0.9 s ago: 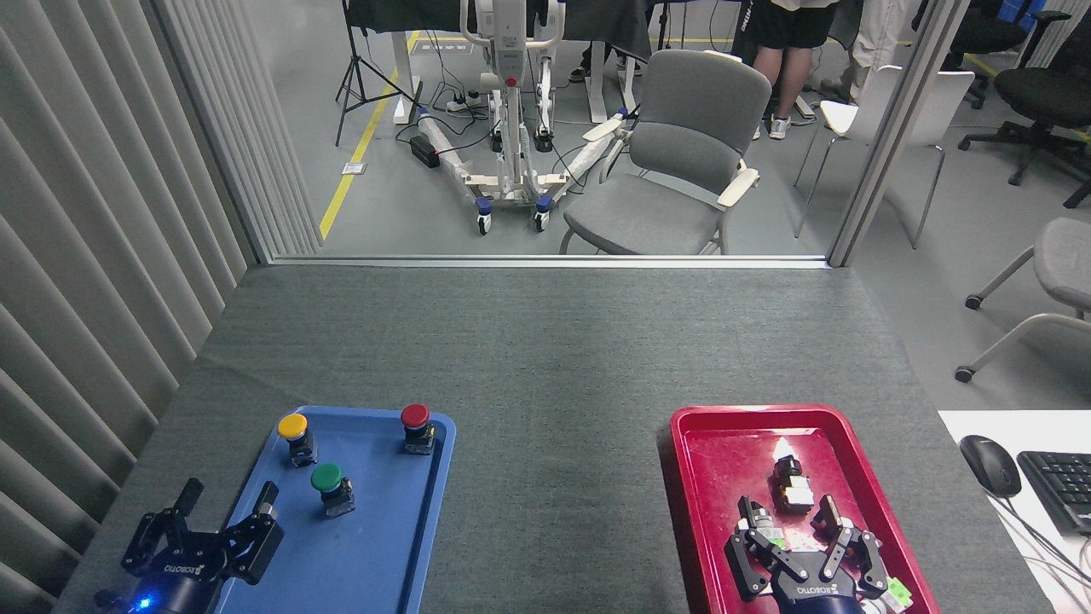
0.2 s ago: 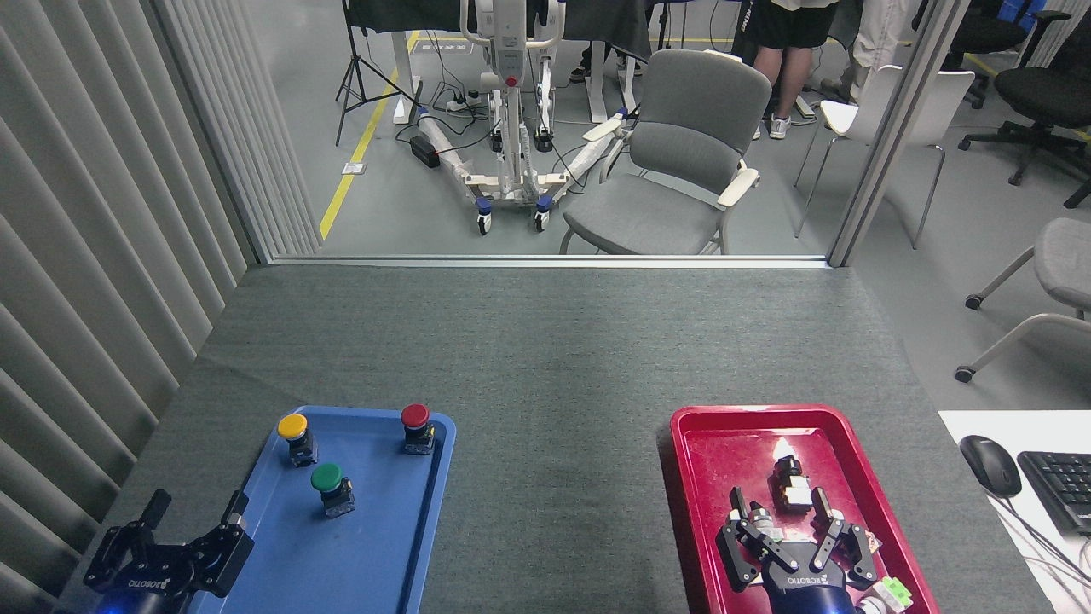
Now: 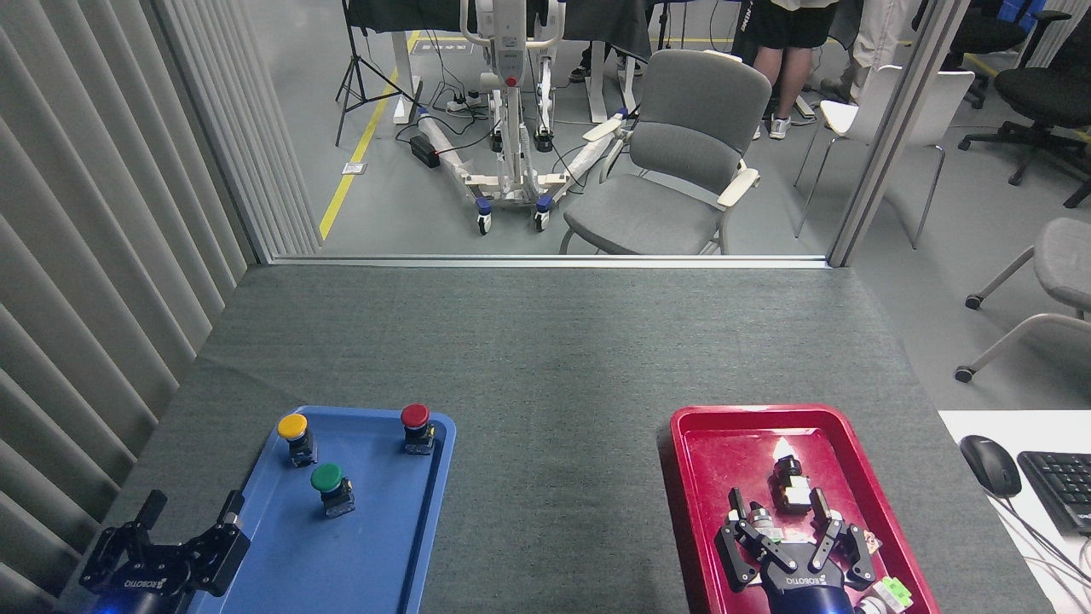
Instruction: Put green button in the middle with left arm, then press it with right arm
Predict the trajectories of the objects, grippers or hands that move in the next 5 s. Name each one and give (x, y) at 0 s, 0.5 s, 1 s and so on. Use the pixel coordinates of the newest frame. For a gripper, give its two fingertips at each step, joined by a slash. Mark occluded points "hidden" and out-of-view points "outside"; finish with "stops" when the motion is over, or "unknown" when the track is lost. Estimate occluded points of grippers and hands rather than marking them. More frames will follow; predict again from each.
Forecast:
green push button: (332, 489) (332, 489) (332, 489) (332, 489) (332, 489) (332, 489) (332, 489) (327, 489) (385, 466) (532, 475) (551, 501)
robot's left gripper: (161, 485)/(232, 485) (156, 491)/(228, 487) (160, 487)/(231, 485) (158, 493)/(230, 490) (231, 497)/(298, 497) (323, 499)/(388, 501) (313, 495)/(377, 493) (323, 478)/(349, 476) (357, 455)/(357, 455) (551, 466)/(551, 466) (529, 481)/(587, 505)
robot's right gripper: (811, 487)/(736, 489) (808, 488)/(733, 490) (810, 488)/(735, 490) (818, 489)/(742, 490) (807, 489)/(730, 490) (812, 488)/(734, 489) (814, 495)/(736, 497) (814, 503)/(736, 505) (804, 504)/(726, 508) (804, 504)/(726, 507) (791, 502)/(727, 505)

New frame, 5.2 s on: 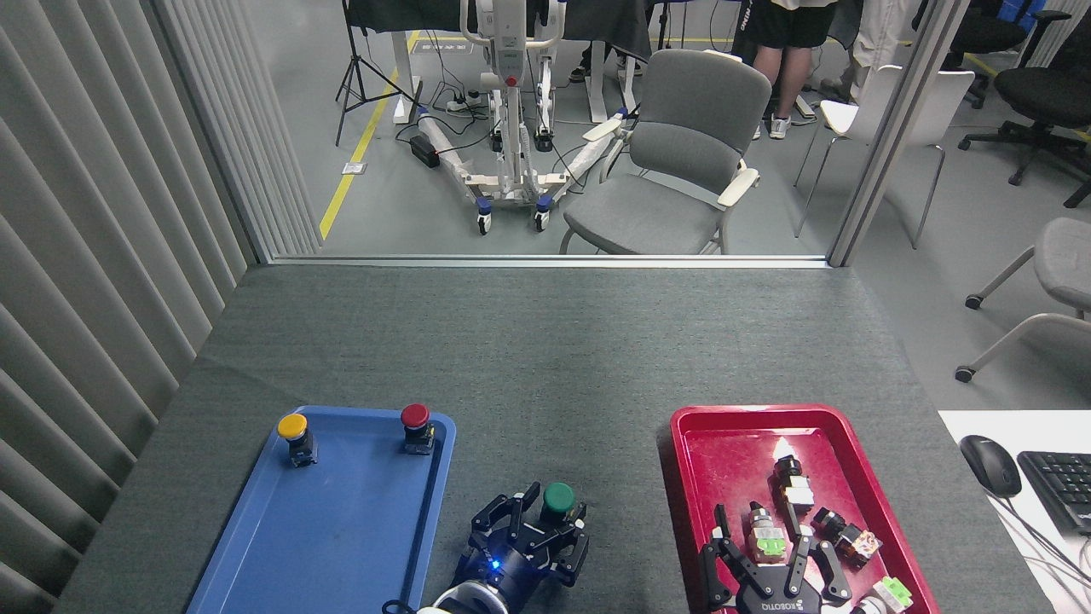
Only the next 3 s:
robot's left gripper: (531, 479)/(589, 503) (464, 448)/(530, 468) (257, 498)/(332, 500) (216, 504)/(292, 501) (211, 506)/(287, 501) stops
robot's right gripper: (772, 498)/(728, 500) (694, 481)/(694, 481) (603, 460)/(603, 460) (561, 495)/(561, 495) (637, 433)/(565, 450) (785, 507)/(707, 503) (804, 525)/(725, 522)

